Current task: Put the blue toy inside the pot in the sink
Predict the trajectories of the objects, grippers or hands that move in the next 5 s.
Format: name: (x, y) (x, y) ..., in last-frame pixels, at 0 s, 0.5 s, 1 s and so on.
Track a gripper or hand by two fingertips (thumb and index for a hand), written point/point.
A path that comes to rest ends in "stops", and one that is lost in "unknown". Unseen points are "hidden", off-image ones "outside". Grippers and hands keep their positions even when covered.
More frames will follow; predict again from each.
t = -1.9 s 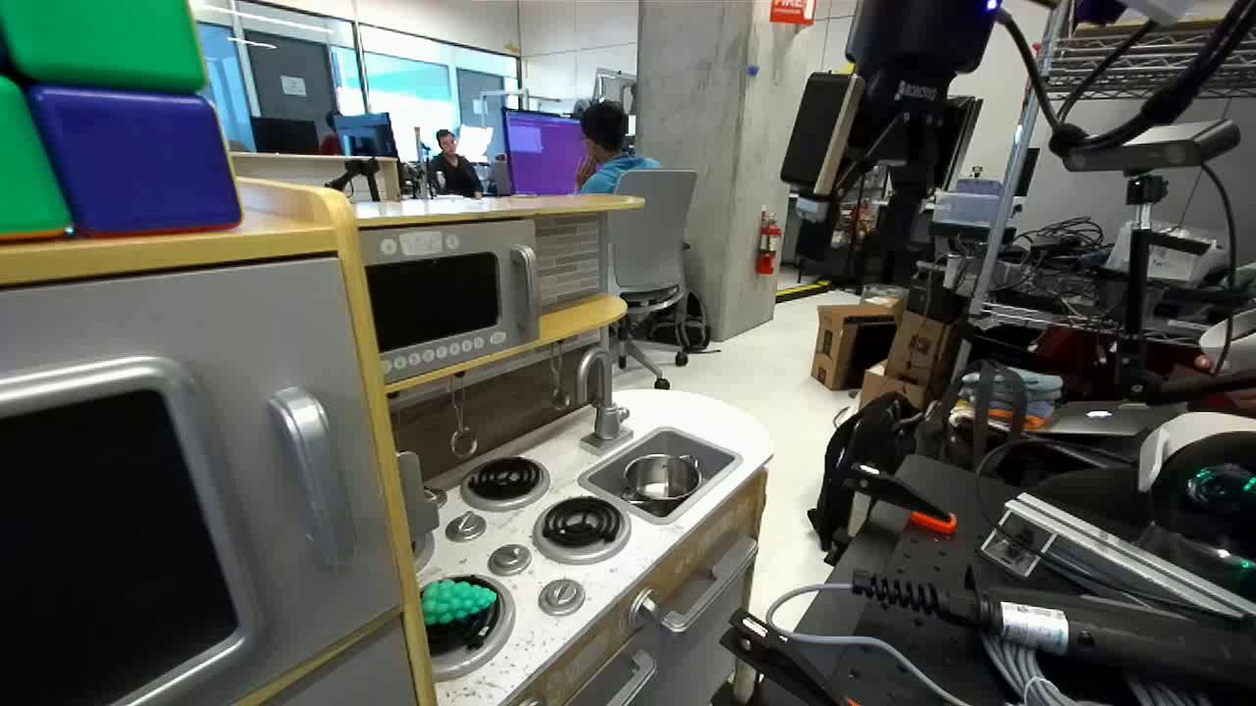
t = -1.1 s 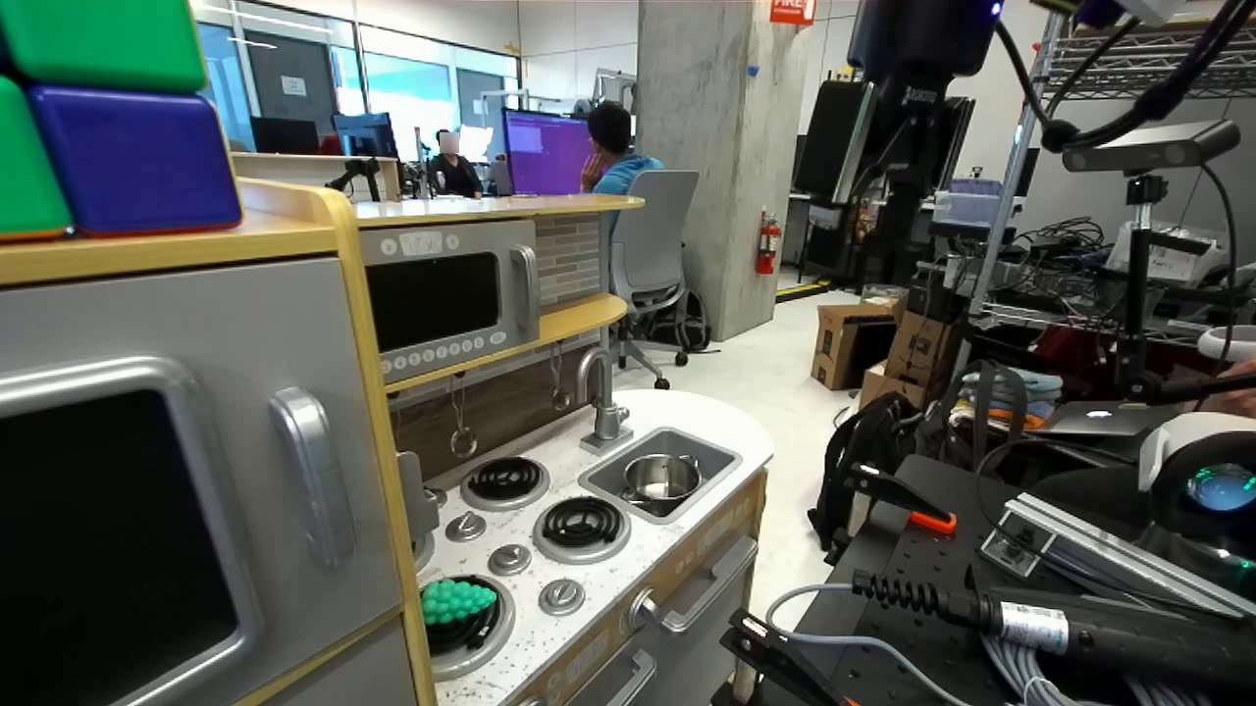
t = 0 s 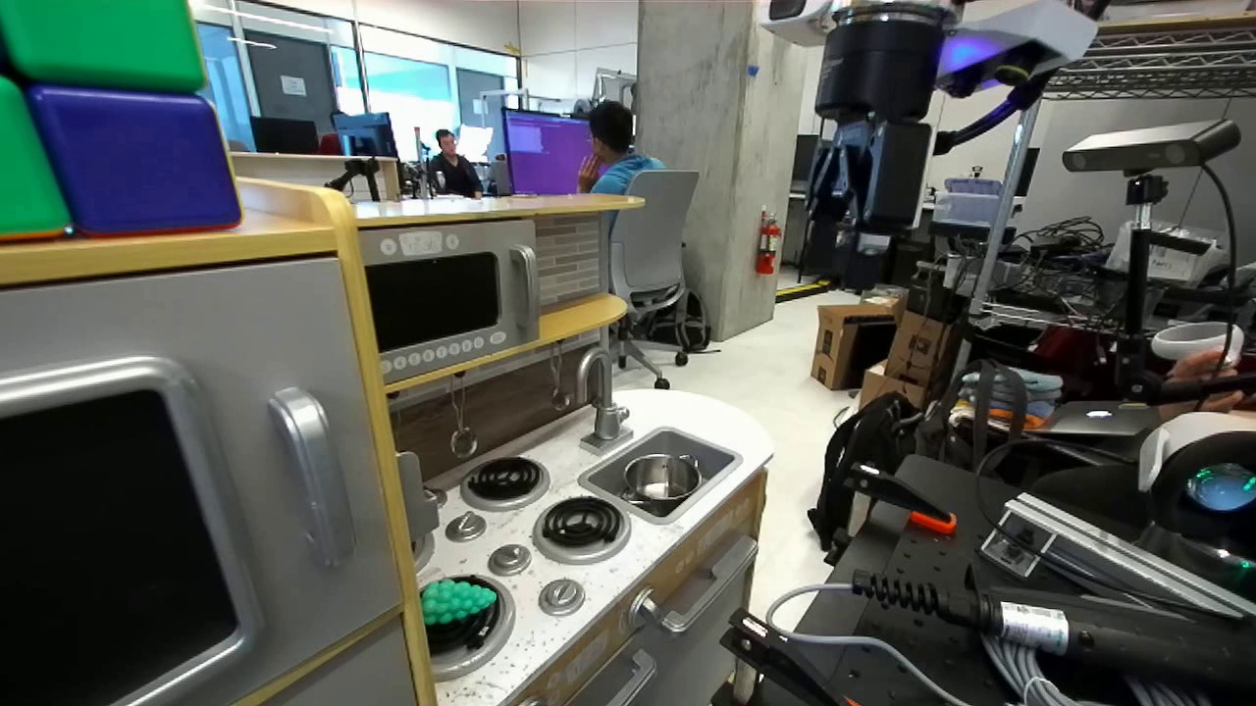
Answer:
operator's hand: (1189, 359)/(1168, 377) (1129, 399)/(1106, 415) (1068, 439)/(1045, 454) (1031, 492)/(1009, 507) (1071, 469)/(1044, 484) (1111, 425)/(1080, 439) (1104, 449)/(1072, 459) (1099, 465)/(1068, 473) outside (1054, 471)/(1018, 481) outside
gripper: (819, 268)/(856, 287) (819, 259)/(855, 273) (748, 251)/(761, 280) (662, 324)/(660, 357) (589, 365)/(571, 406) (585, 374)/(569, 416) (560, 385)/(572, 427) (556, 391)/(566, 434) (496, 432)/(492, 481) (497, 477)/(488, 530) (500, 477)/(493, 529)

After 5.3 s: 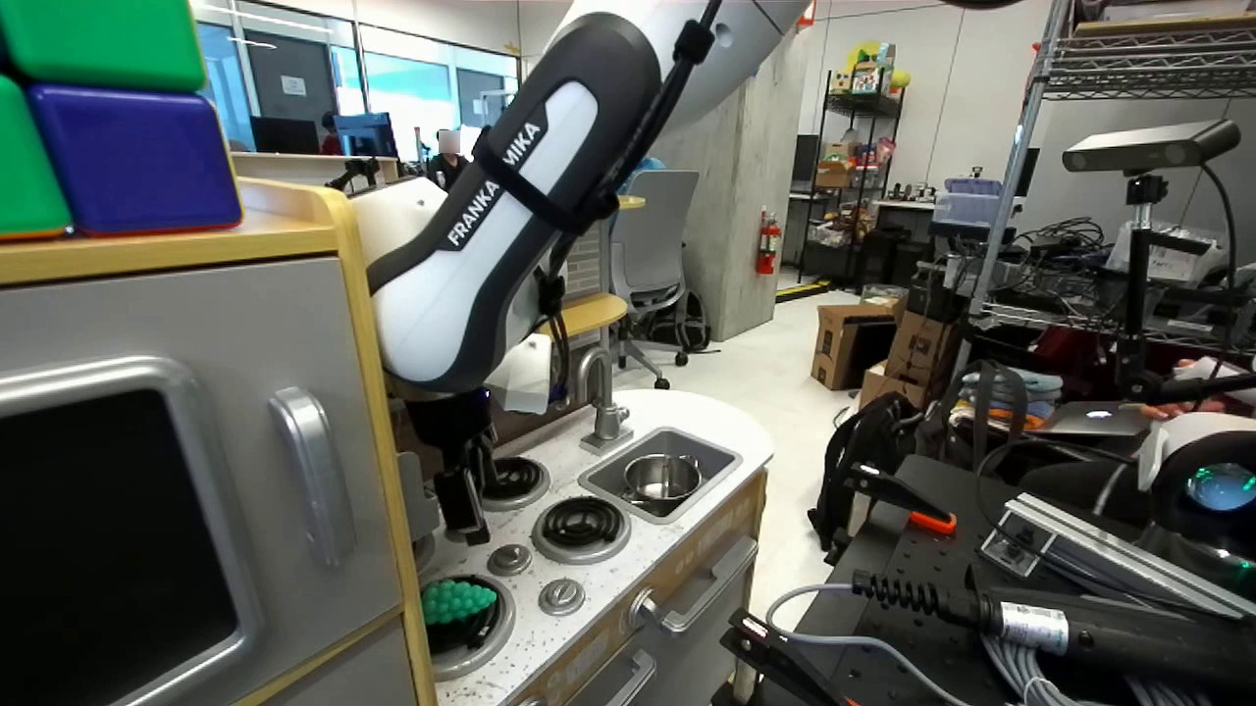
blue-green toy grapes: (455, 600) (455, 600) (455, 600) (455, 600) (455, 600) (456, 600) (459, 600) (477, 583) (522, 550) (630, 481) (697, 433)
operator's hand: outside outside outside (1125, 396)/(1101, 406) (1102, 424)/(1072, 436) (1081, 457)/(1051, 469) (1074, 464)/(1041, 477) (1133, 414)/(1104, 425) (1181, 370)/(1156, 380) (1172, 366)/(1148, 376) (1142, 378)/(1119, 389)
gripper: (491, 482)/(483, 535) (539, 542)/(537, 600) (516, 529)/(511, 590) (504, 523)/(497, 586) (467, 524)/(458, 590) (449, 559)/(440, 629) (457, 574)/(450, 626) (455, 587)/(450, 620) (524, 539)/(517, 566) (647, 467)/(637, 488) (708, 422)/(695, 439)

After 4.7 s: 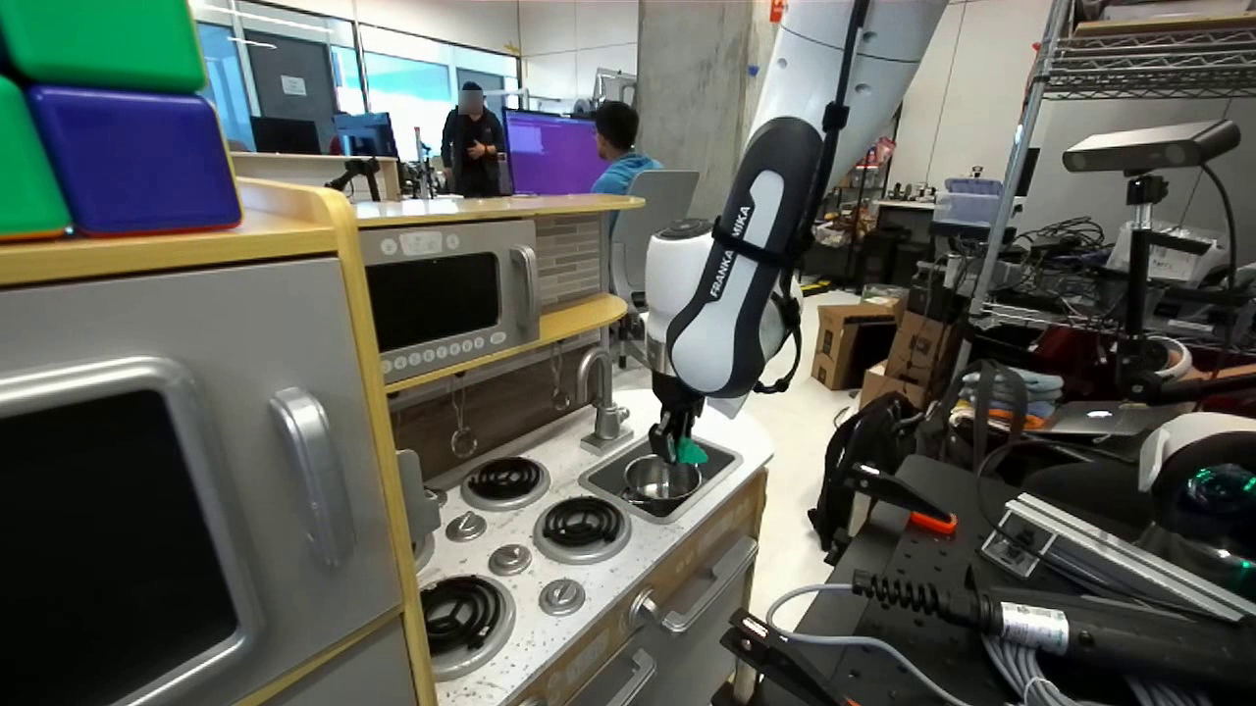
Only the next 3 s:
blue-green toy grapes: (681, 449) (707, 422) (681, 431) (670, 455) (660, 479) (656, 488) (656, 488)
operator's hand: (1168, 365)/(1144, 375) (1120, 391)/(1099, 402) (1089, 426)/(1068, 437) (1108, 399)/(1086, 410) (1127, 373)/(1104, 383) (1187, 320)/(1165, 332) (1225, 295)/(1205, 307)
gripper: (682, 444)/(671, 462) (713, 418)/(699, 434) (691, 428)/(678, 445) (691, 454)/(679, 473) (680, 432)/(657, 467) (663, 422)/(638, 458) (648, 421)/(627, 455)

